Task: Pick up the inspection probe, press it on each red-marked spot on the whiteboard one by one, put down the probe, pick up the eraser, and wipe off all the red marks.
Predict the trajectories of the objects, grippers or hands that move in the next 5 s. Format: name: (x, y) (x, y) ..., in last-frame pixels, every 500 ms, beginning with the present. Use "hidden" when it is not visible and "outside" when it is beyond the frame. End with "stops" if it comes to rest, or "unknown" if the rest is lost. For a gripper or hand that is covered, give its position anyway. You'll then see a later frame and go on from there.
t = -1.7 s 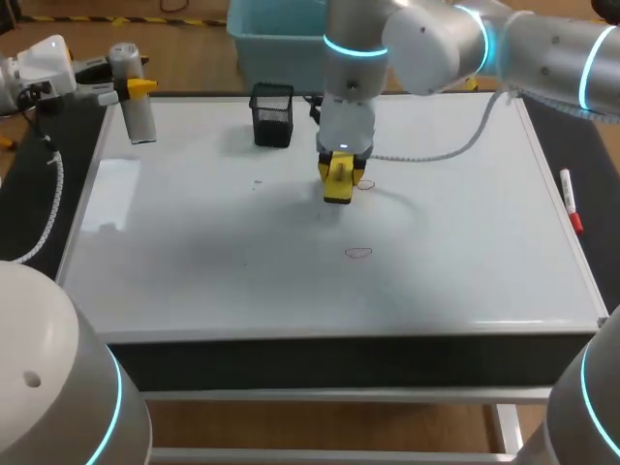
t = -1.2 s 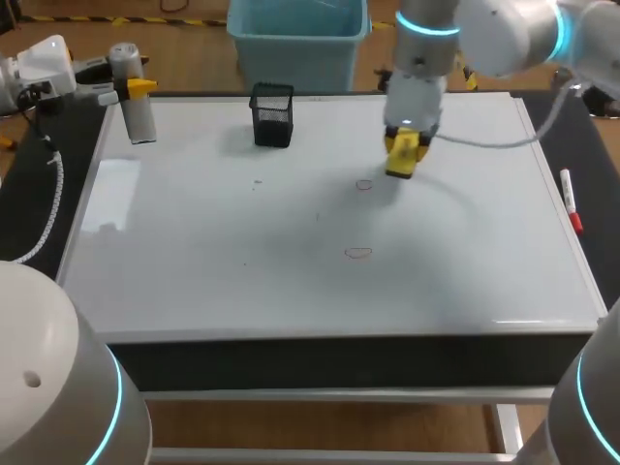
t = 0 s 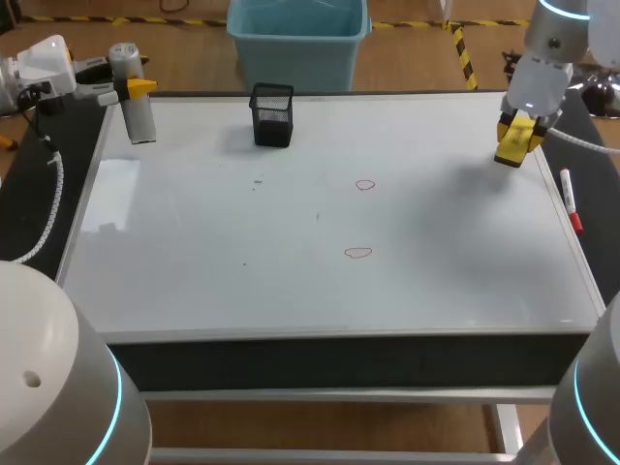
grey inspection probe: (134, 94) (144, 100) (172, 109) (221, 116) (270, 123) (316, 130) (345, 137) (358, 140) (363, 142) (366, 144) (367, 147)
robot's left gripper: (143, 70) (144, 70) (175, 90) (227, 98) (287, 102) (333, 109) (363, 117) (375, 119) (380, 122) (382, 125) (384, 127)

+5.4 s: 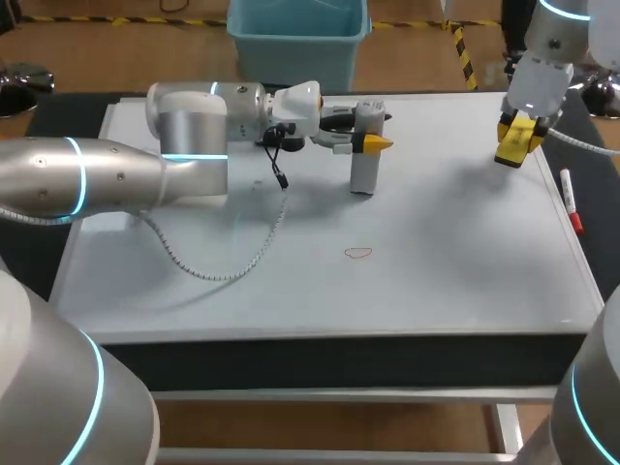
grey inspection probe: (367, 147) (336, 133) (300, 121) (245, 116) (190, 111) (157, 108) stops
yellow whiteboard eraser: (515, 141) (515, 141) (515, 141) (515, 141) (515, 141) (509, 142) (493, 143) (425, 164) (377, 176) (359, 182) (363, 181)
robot's left gripper: (384, 127) (375, 120) (311, 97) (235, 89) (179, 87) (169, 87) stops
robot's right gripper: (518, 142) (518, 142) (518, 142) (518, 142) (518, 142) (518, 142) (495, 143) (421, 164) (374, 180) (356, 180) (360, 180)

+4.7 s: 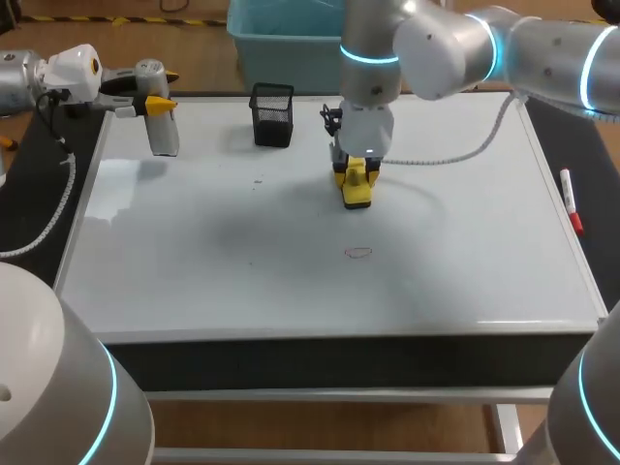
grey inspection probe: (157, 108) (157, 108) (157, 108) (157, 108) (157, 108) (157, 108) (157, 108) (165, 114) (205, 139) (247, 164) (297, 185)
yellow whiteboard eraser: (356, 183) (368, 179) (388, 173) (414, 166) (462, 160) (511, 154) (524, 152) stops
robot's left gripper: (169, 87) (169, 87) (169, 87) (169, 87) (169, 87) (169, 87) (169, 87) (169, 87) (206, 111) (260, 149) (320, 176)
robot's right gripper: (356, 183) (368, 180) (391, 178) (416, 160) (473, 149) (516, 152) (527, 150) stops

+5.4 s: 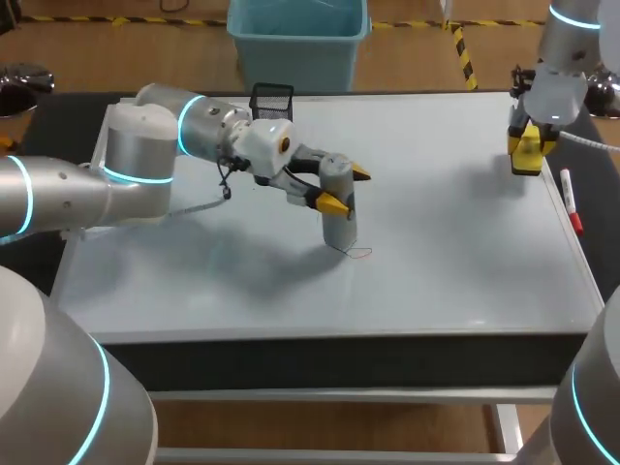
grey inspection probe: (338, 202) (354, 207) (356, 210) (355, 209) (354, 208) (313, 179) (262, 142) (218, 118) (202, 119) stops
yellow whiteboard eraser: (527, 150) (527, 150) (527, 150) (527, 150) (527, 150) (527, 150) (527, 150) (527, 150) (527, 150) (527, 150) (509, 162)
robot's left gripper: (354, 188) (370, 194) (372, 198) (371, 196) (371, 196) (350, 164) (277, 118) (231, 100) (209, 103) stops
robot's right gripper: (527, 151) (527, 151) (527, 151) (527, 151) (527, 151) (527, 151) (527, 151) (527, 151) (527, 151) (527, 151) (509, 163)

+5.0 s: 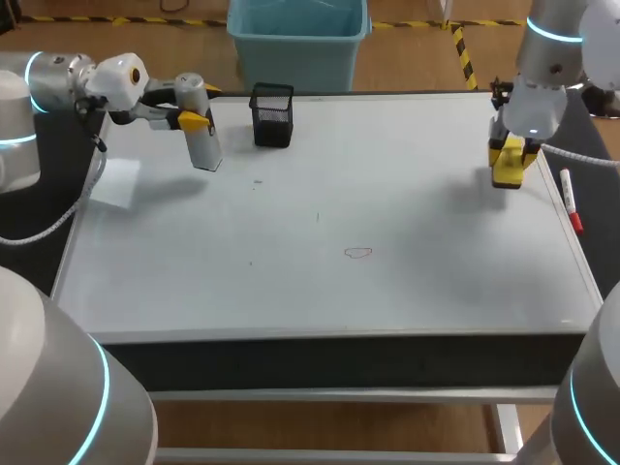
yellow whiteboard eraser: (509, 162) (470, 192) (406, 215) (364, 230) (351, 240) (355, 244) (370, 241) (389, 237) (412, 208) (423, 193) (421, 174)
robot's right gripper: (509, 163) (472, 192) (402, 219) (362, 231) (350, 239) (353, 245) (373, 240) (390, 237) (414, 202) (424, 196) (422, 171)

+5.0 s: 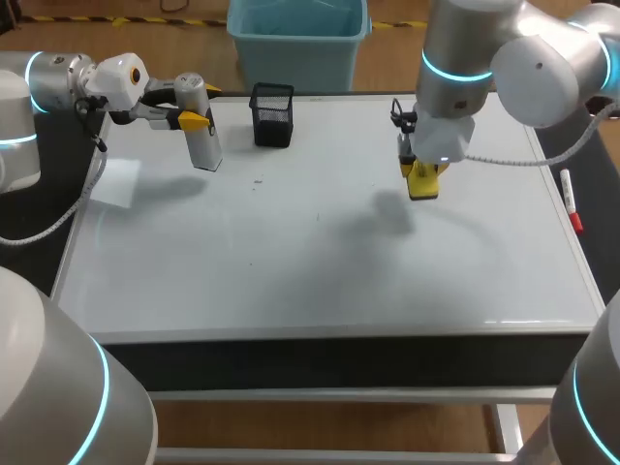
yellow whiteboard eraser: (421, 174) (410, 140) (396, 111) (393, 103) (392, 107) (393, 108) stops
robot's right gripper: (422, 171) (405, 133) (396, 107) (393, 101) (393, 106) (394, 107) (395, 109) (397, 110) (408, 92) (440, 81) (466, 63)

